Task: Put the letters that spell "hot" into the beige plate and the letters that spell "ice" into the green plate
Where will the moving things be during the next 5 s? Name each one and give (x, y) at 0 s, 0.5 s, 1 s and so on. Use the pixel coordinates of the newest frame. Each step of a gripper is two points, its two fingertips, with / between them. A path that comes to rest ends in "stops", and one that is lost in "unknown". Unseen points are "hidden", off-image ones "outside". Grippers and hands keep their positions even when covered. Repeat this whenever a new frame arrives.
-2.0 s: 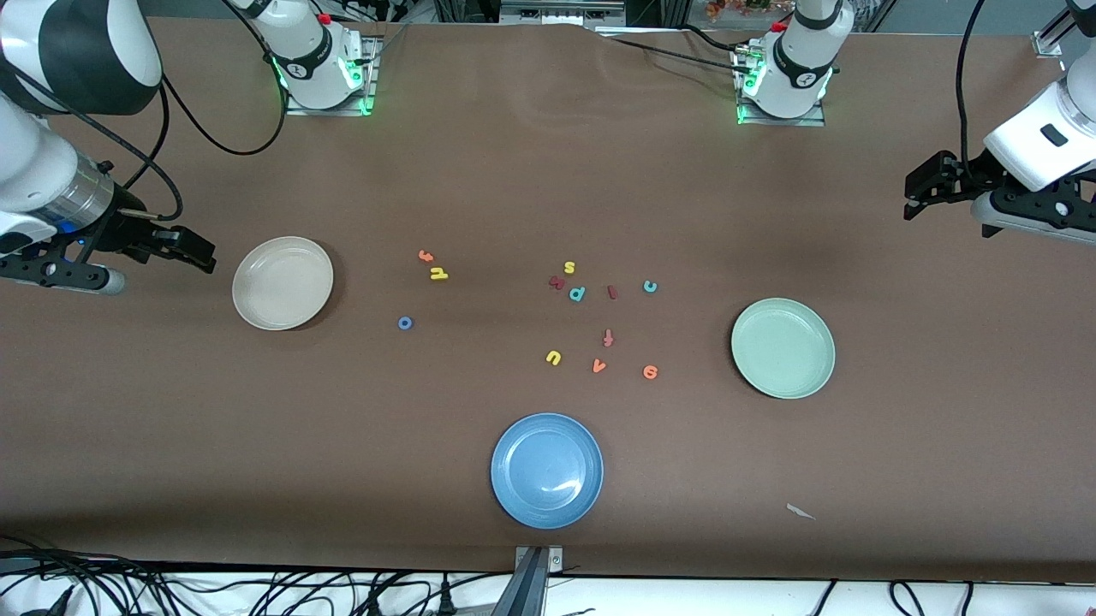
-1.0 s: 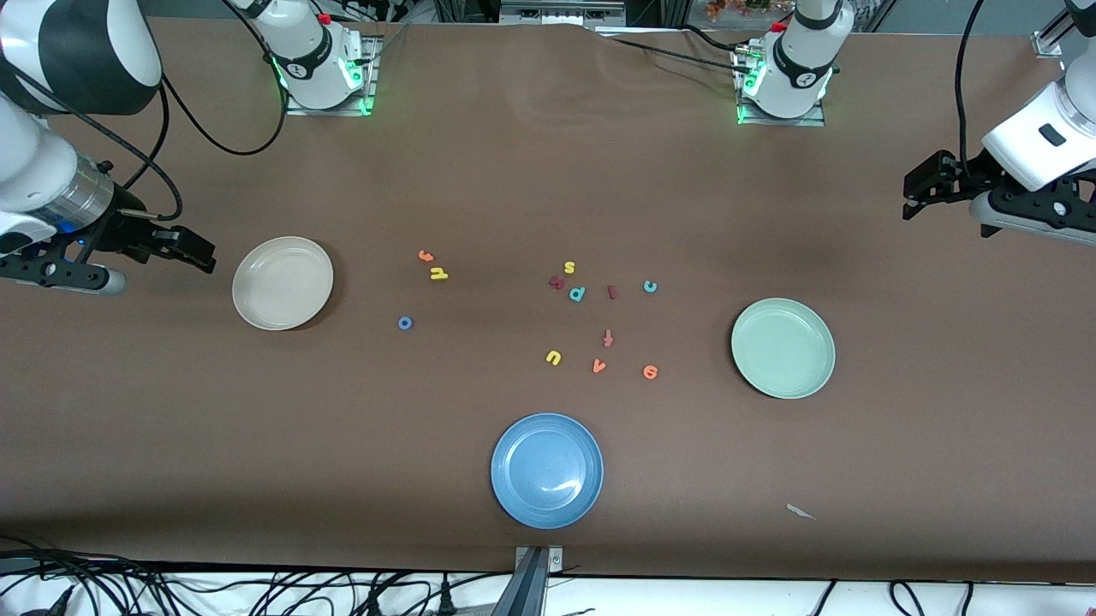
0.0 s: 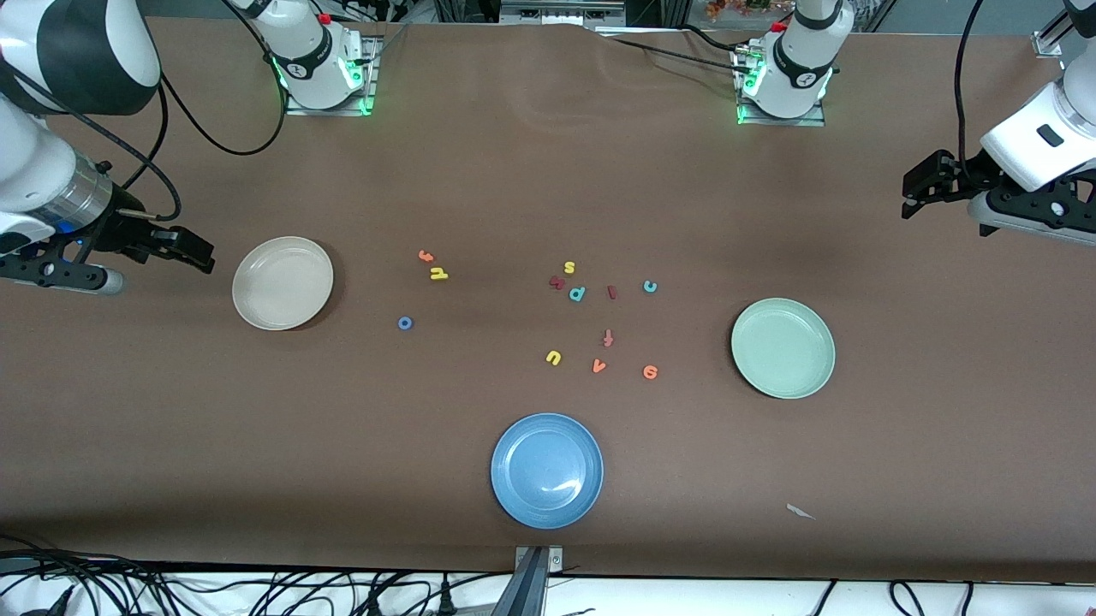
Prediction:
robot's left gripper: (906, 212)/(978, 228) (905, 212)/(977, 228) (905, 211)/(976, 227) (904, 212)/(975, 228) (901, 210)/(971, 227) (899, 211)/(969, 227) (894, 216)/(963, 233) (882, 215)/(950, 233) (875, 213)/(941, 231) (875, 211)/(941, 229) (858, 210)/(923, 229)

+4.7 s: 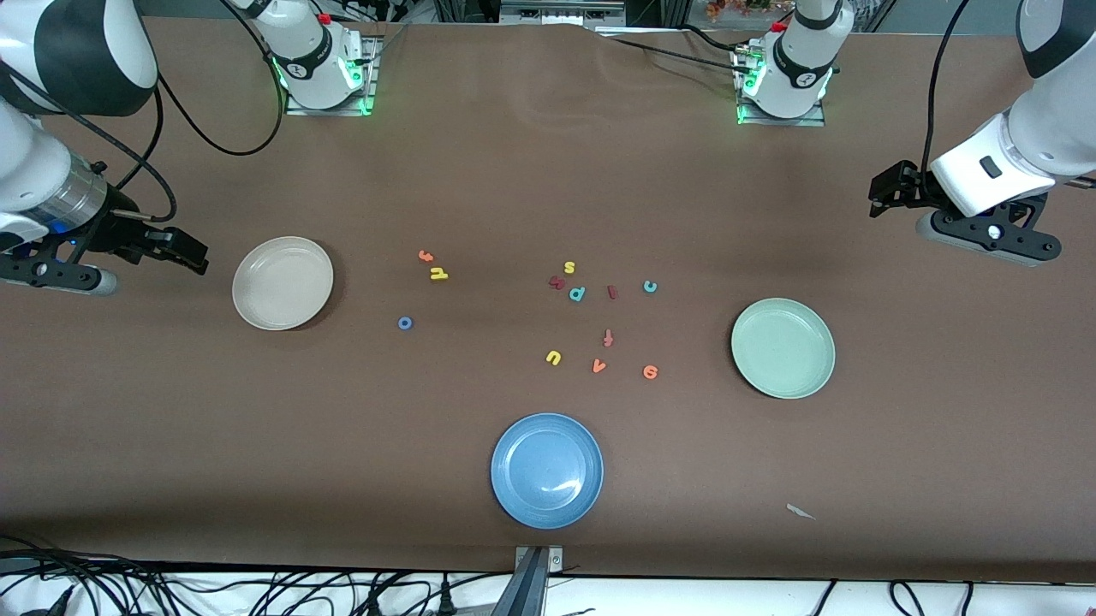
robot's left gripper: (875, 211)/(941, 229) (825, 220)/(887, 241) (712, 299)/(762, 327) (674, 347)/(716, 377) (670, 356)/(708, 388) (645, 363)/(677, 390) (634, 355)/(663, 381) (639, 361)/(654, 375) (653, 368)/(664, 378) (734, 361)/(746, 370) (761, 357)/(773, 365)
robot's right gripper: (144, 260)/(203, 269) (144, 260)/(204, 269) (148, 261)/(208, 270) (191, 259)/(249, 269) (302, 260)/(354, 275) (365, 266)/(412, 270) (387, 264)/(431, 261) (400, 261)/(442, 257) (406, 258)/(438, 256) stops

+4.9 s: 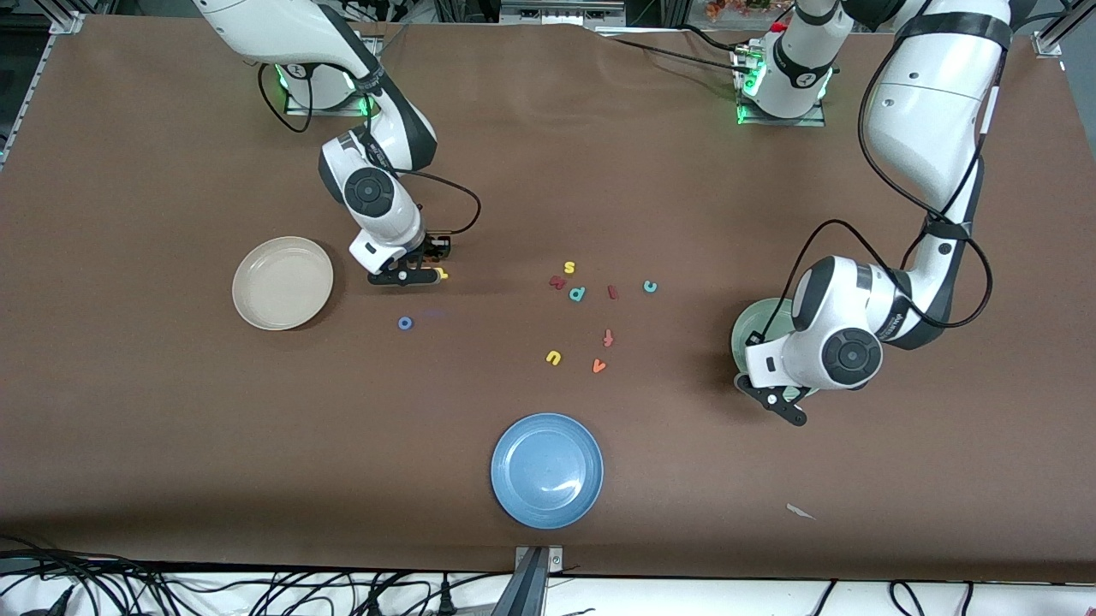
robot's left gripper: (761, 355)/(773, 363) (751, 351)/(780, 371) (711, 307)/(754, 333) (644, 265)/(686, 286) (634, 264)/(673, 281) (636, 271)/(671, 287) (636, 276)/(664, 289) (640, 278)/(657, 285) (645, 283)/(657, 288) (686, 289)/(699, 294) (757, 317)/(769, 322)
robot's right gripper: (413, 259)/(436, 258) (415, 259)/(436, 258) (418, 259)/(434, 258) (419, 259)/(434, 258) (419, 259)/(434, 259) (377, 263)/(393, 264) (280, 285)/(297, 284) (250, 281)/(266, 280) (247, 282)/(273, 279) (251, 311)/(298, 301) (322, 306)/(368, 309)

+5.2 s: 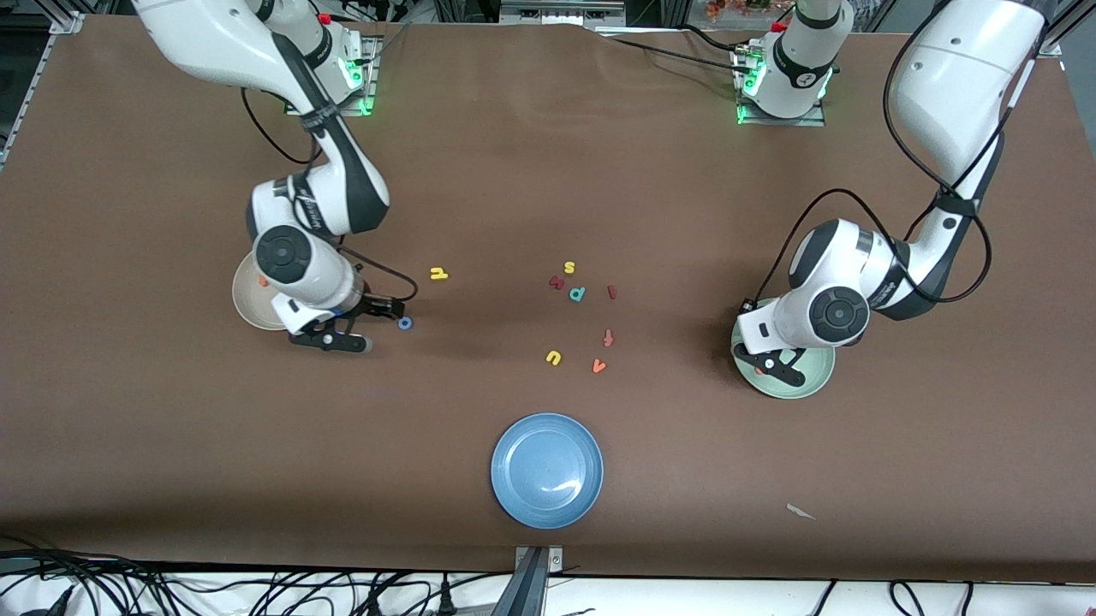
robot's left gripper: (757, 321)/(769, 327) (760, 326)/(780, 337) (710, 305)/(751, 329) (644, 284)/(690, 292) (590, 273)/(629, 273) (603, 282)/(625, 282) (602, 287)/(620, 287) (614, 292)/(619, 291) (665, 307)/(670, 306) (762, 342)/(767, 342) (784, 354)/(789, 356)
robot's right gripper: (350, 310)/(394, 316) (372, 321)/(413, 328) (388, 324)/(422, 329) (392, 326)/(419, 330) (396, 326)/(416, 329) (400, 327)/(412, 328) (379, 318)/(392, 321) (288, 304)/(302, 305) (272, 287)/(286, 287) (261, 288)/(300, 289) (319, 275)/(360, 293)

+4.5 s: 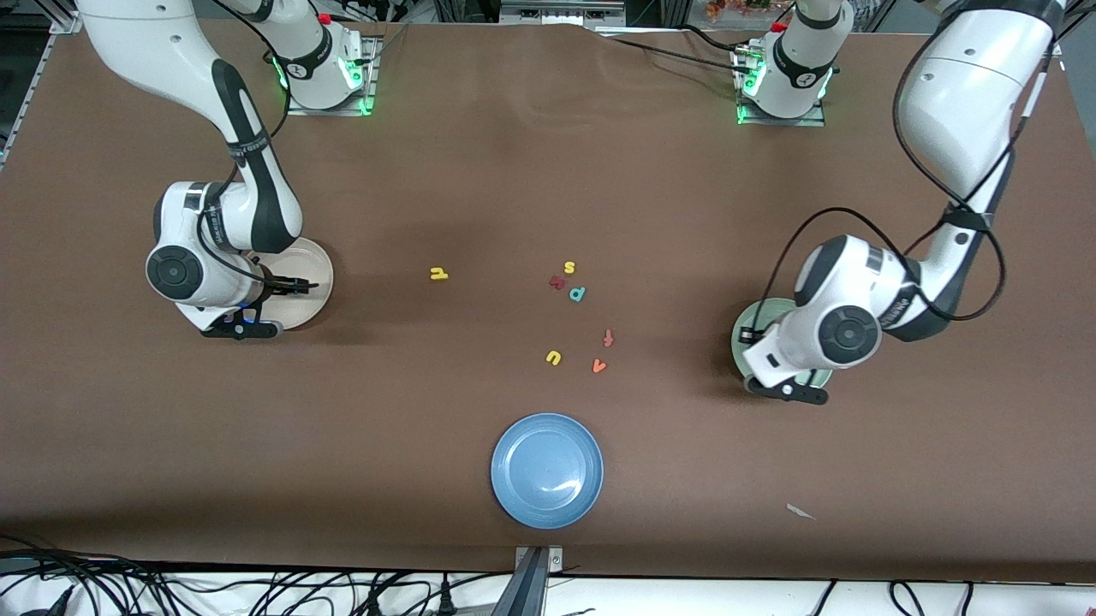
robot's left gripper: (758, 340)/(763, 341) (783, 354)/(788, 355) (784, 355)/(804, 361) (779, 339)/(831, 357) (835, 285)/(904, 302) (916, 225)/(991, 238) (919, 214)/(994, 227) (917, 209)/(991, 222) (926, 207)/(1001, 220) stops
robot's right gripper: (261, 288)/(299, 288) (314, 277)/(356, 293) (383, 259)/(410, 294) (423, 254)/(441, 291) (425, 253)/(441, 290) (431, 253)/(444, 291) (435, 256)/(446, 290) (436, 261)/(446, 288) (437, 262)/(445, 288) stops

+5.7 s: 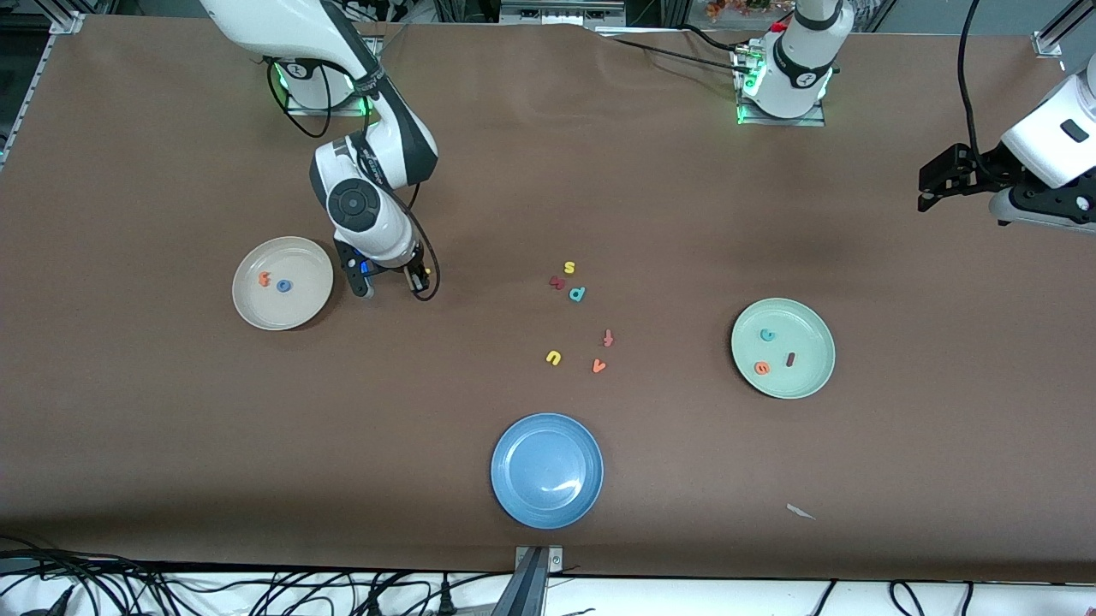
yellow letter h: (423, 270) hidden hidden (303, 262) stops
robot's right gripper: (420, 265)/(424, 276) (382, 263)/(388, 273) (303, 259)/(312, 268) (293, 253)/(303, 261) (276, 261)/(304, 281) (204, 259)/(253, 275) (135, 268)/(197, 274) (104, 271)/(171, 276) (101, 292)/(168, 297) (130, 281)/(197, 278) (143, 279)/(208, 276)

